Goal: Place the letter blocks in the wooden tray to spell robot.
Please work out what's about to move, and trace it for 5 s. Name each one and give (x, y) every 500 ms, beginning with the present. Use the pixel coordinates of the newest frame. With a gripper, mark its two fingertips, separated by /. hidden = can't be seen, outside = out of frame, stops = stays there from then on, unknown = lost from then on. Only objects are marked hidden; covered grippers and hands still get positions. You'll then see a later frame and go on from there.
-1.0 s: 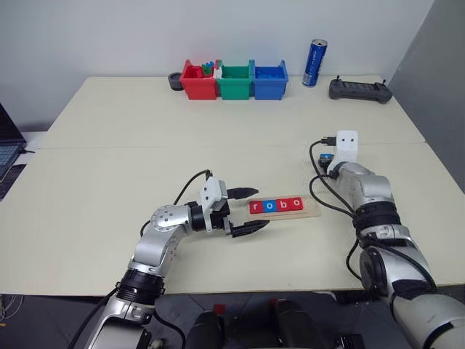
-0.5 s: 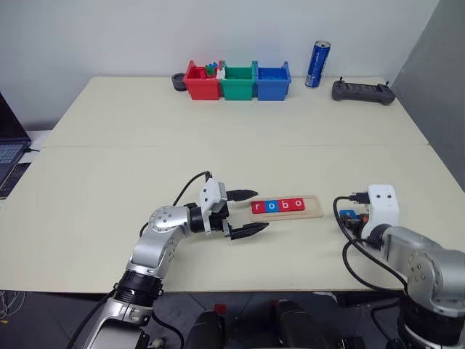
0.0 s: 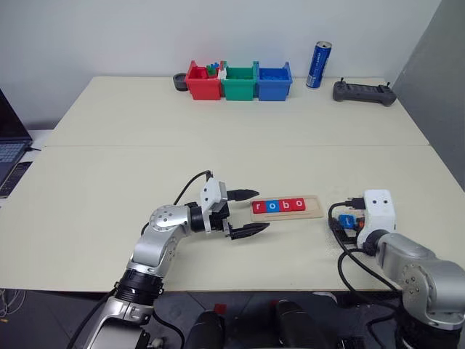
blue letter t block: (347, 222) (350, 224) (348, 222) (348, 219) (334, 210) (316, 201) (313, 203) stops
right gripper: (353, 220)/(339, 225) (344, 191)/(335, 222) (347, 204)/(344, 236) (345, 210)/(344, 228) (332, 203)/(331, 218) (314, 193)/(314, 209) (311, 195)/(311, 211) (311, 192)/(311, 212) (312, 188)/(312, 213) (316, 195)/(317, 208) (319, 201)/(320, 204)

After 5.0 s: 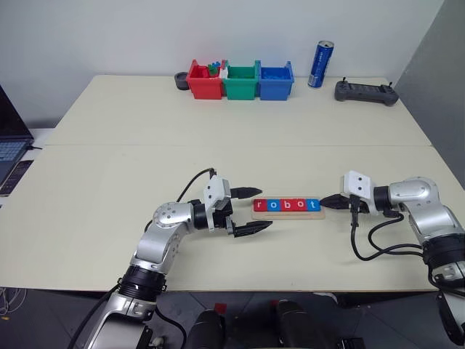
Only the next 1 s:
left gripper: (262, 191)/(272, 222) (262, 191)/(272, 222) (248, 197)/(259, 225)
right gripper: (319, 201)/(320, 204) (318, 201)/(318, 204) (328, 190)/(325, 221)

